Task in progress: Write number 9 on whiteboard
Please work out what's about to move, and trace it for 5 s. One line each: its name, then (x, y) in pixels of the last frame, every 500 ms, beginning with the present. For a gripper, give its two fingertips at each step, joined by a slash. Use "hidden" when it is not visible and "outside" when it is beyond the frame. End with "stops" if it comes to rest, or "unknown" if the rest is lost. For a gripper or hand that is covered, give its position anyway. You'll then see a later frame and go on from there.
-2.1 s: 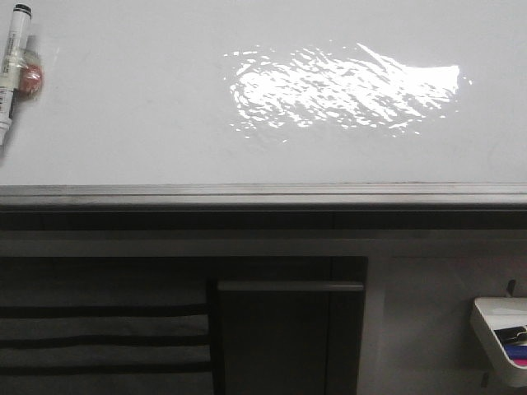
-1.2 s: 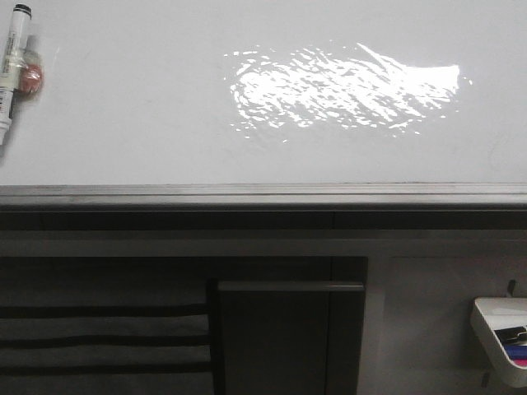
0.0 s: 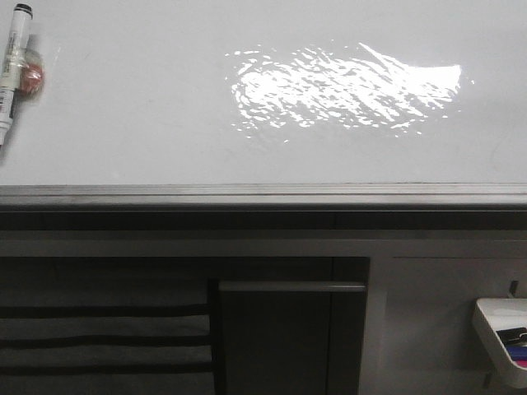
white marker with taped red magnet: (14, 76) (14, 76) (14, 76) (14, 76) (14, 76) (15, 75) (18, 72) (77, 54) (136, 35) (169, 29) (184, 33)
left gripper: outside outside outside outside (35, 99)/(0, 86) (31, 103)/(1, 91) (25, 111)/(4, 96) (63, 98)/(54, 70) (102, 85)/(105, 45) (121, 79)/(129, 33) (127, 77)/(136, 30)

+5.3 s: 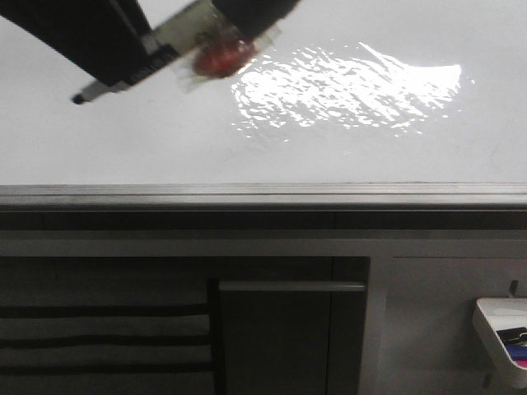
white marker with taped red magnet: (193, 35) (401, 18) (426, 42) (408, 58) (403, 79) (420, 79) (445, 18) (454, 2) (428, 1) (365, 6) (178, 42)
left gripper: (130, 76)/(140, 29) outside outside outside outside outside (247, 48)/(243, 4) (363, 67)/(359, 19) (376, 68)/(370, 17) (309, 77)/(304, 27) (146, 104)/(135, 63)
right gripper: (245, 35)/(222, 7) (432, 17)/(419, 1) (443, 43)/(435, 25) (420, 59)/(411, 40) (415, 80)/(403, 61) (423, 105)/(410, 85) outside outside outside outside outside

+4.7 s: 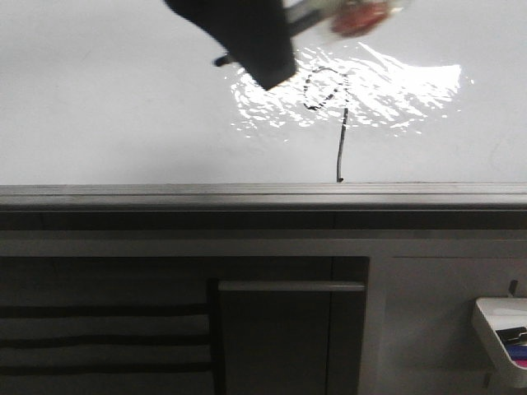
white marker with taped red magnet: (339, 8) (71, 65) (43, 72) (44, 76) stops
left gripper: (282, 81)/(278, 31) (55, 119)/(40, 84) (43, 125)/(21, 95) (58, 120)/(12, 107) outside outside outside outside outside outside outside

